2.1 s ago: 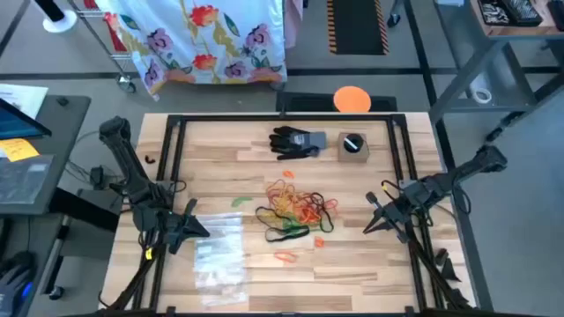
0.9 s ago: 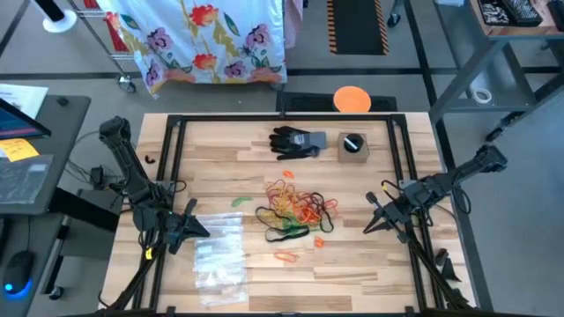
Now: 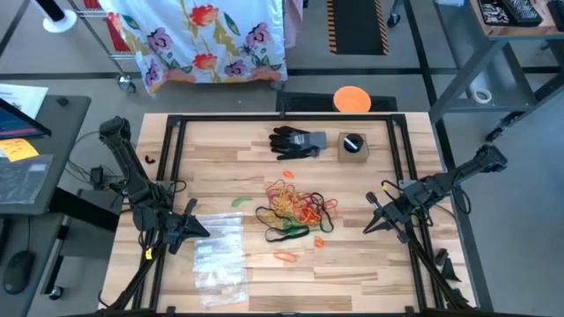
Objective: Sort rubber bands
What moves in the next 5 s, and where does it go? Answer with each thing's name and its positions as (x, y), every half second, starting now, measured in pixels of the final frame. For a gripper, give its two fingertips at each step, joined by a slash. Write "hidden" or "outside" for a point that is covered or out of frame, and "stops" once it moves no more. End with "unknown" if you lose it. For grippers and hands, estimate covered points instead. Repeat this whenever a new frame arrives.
clear plastic zip bag: (219, 225) (219, 225) (219, 225) (219, 225) (219, 225) (219, 225) (219, 225) (223, 221) (236, 203) (256, 206) (267, 191)
robot's left gripper: (210, 236)/(210, 236) (210, 226)/(210, 226) (208, 199)/(208, 199) (209, 169)/(209, 169) (220, 182)/(220, 182) (222, 205)/(223, 211) (219, 210)/(220, 216) (218, 213)/(218, 214) (232, 188)/(232, 188) (256, 193)/(256, 193) (272, 187)/(272, 187)
robot's right gripper: (364, 234)/(364, 233) (364, 234)/(364, 233) (355, 217)/(355, 216) (367, 195)/(367, 194) (363, 175)/(363, 174) (342, 187)/(342, 180) (332, 190)/(332, 183) (331, 190)/(331, 183) (331, 189)/(331, 182) (322, 176)/(324, 171) (285, 191)/(287, 184)

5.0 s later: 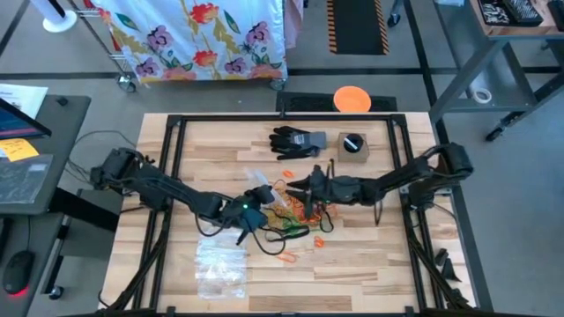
clear plastic zip bag: (267, 191) (271, 189) (270, 189) (269, 186) (270, 182) stops
robot's left gripper: (272, 187)/(272, 187) (272, 185)/(272, 185) (274, 188)/(274, 188) (276, 185)/(276, 191) (269, 169)/(271, 177) (269, 167)/(272, 175) (279, 176)/(278, 183) (277, 175)/(274, 182) (270, 164)/(269, 171) (268, 160)/(267, 165) (269, 174)/(269, 174)
robot's right gripper: (285, 191)/(287, 184) (277, 194)/(278, 187) (278, 192)/(278, 192) (280, 185)/(280, 185) (282, 183)/(282, 183) (281, 183)/(281, 183) (281, 185)/(281, 185) (281, 187)/(281, 187) (279, 186)/(279, 186) (279, 184)/(279, 184) (280, 178)/(280, 178)

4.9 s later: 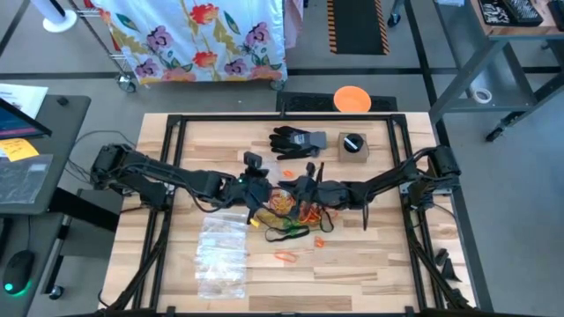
clear plastic zip bag: (270, 178) (273, 180) (275, 180) (275, 181) (274, 182) (277, 181) (277, 179) (276, 181) (276, 181) (279, 181) (281, 185)
robot's left gripper: (268, 170)/(268, 170) (271, 182)/(271, 182) (268, 183)/(268, 183) (269, 182)/(269, 182) (264, 176)/(264, 176) (262, 172)/(262, 172) (263, 173)/(263, 173) (263, 175)/(263, 175) (263, 175)/(263, 175) (264, 176)/(264, 176) (278, 183)/(278, 183)
robot's right gripper: (278, 182)/(278, 182) (275, 174)/(275, 174) (271, 179)/(271, 179) (267, 182)/(267, 182) (270, 183)/(273, 175) (283, 181)/(292, 170) (289, 180)/(295, 173) (287, 175)/(288, 174) (284, 180)/(291, 170) (288, 176)/(288, 176) (273, 178)/(273, 178)

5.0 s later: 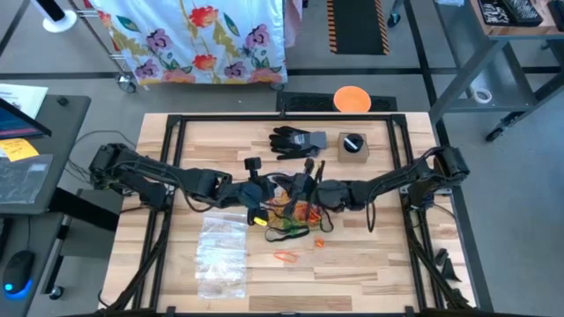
clear plastic zip bag: (281, 185) (279, 185) (279, 180) (272, 173) (268, 174) (269, 177) (270, 179) (271, 180) (270, 179) (265, 174) (251, 164)
robot's left gripper: (278, 183)/(278, 183) (273, 178)/(273, 178) (266, 175)/(266, 175) (255, 167)/(255, 167) (254, 172)/(254, 172) (255, 171)/(255, 171) (256, 171)/(256, 171) (257, 171)/(257, 171) (257, 171)/(257, 171) (252, 166)/(252, 166) (231, 155)/(231, 155)
robot's right gripper: (273, 178)/(273, 178) (271, 181)/(271, 181) (278, 177)/(282, 168) (296, 195)/(301, 178) (297, 216)/(302, 201) (307, 237)/(309, 222) (304, 237)/(306, 223) (303, 232)/(305, 223) (295, 241)/(295, 230) (287, 219)/(287, 209) (266, 198)/(267, 188)

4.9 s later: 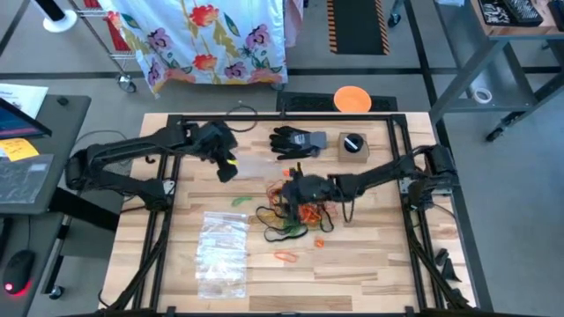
clear plastic zip bag: (254, 166) (240, 157) (238, 155) (241, 165) (250, 177) (254, 183) (255, 185) (255, 185) (255, 183) (252, 178) (248, 172)
green rubber band: (241, 202) (241, 202) (241, 202) (245, 194) (243, 180) (244, 178) (253, 181) (256, 181) (256, 179) (253, 176) (249, 172)
robot's left gripper: (235, 159)/(235, 159) (222, 152)/(222, 152) (218, 152)/(218, 152) (221, 158)/(221, 158) (236, 176)/(236, 176) (241, 176)/(241, 176) (242, 177)/(242, 177) (244, 176)/(244, 176) (244, 176)/(244, 176) (232, 164)/(232, 164) (229, 166)/(229, 166)
robot's right gripper: (271, 203)/(272, 194) (245, 201)/(245, 192) (247, 198)/(247, 192) (253, 187)/(253, 187) (246, 169)/(246, 168) (248, 173)/(248, 173) (260, 173)/(260, 173) (259, 179)/(260, 174) (259, 189)/(260, 176) (284, 182)/(286, 169) (288, 188)/(291, 175)

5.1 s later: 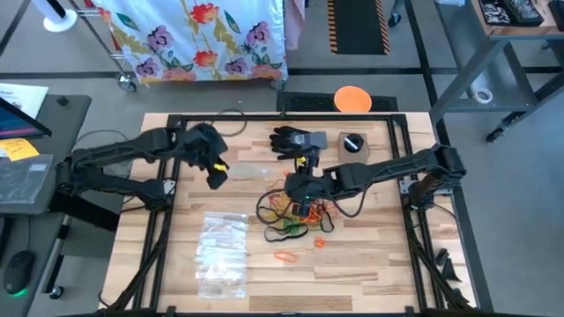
robot's left gripper: (229, 169)/(229, 169) (228, 167)/(228, 167) (233, 169)/(233, 169) (234, 169)/(234, 169) (235, 169)/(235, 169) (235, 169)/(235, 169) (236, 164)/(236, 164) (238, 167)/(238, 167) (246, 168)/(246, 168) stops
robot's right gripper: (288, 188)/(291, 176) (301, 224)/(302, 212) (290, 225)/(292, 215) (290, 219)/(291, 210) (288, 220)/(290, 210) (287, 220)/(289, 210) (263, 186)/(267, 176) (259, 169)/(261, 158) (258, 167)/(260, 156) (261, 169)/(263, 158) (252, 175)/(253, 164)

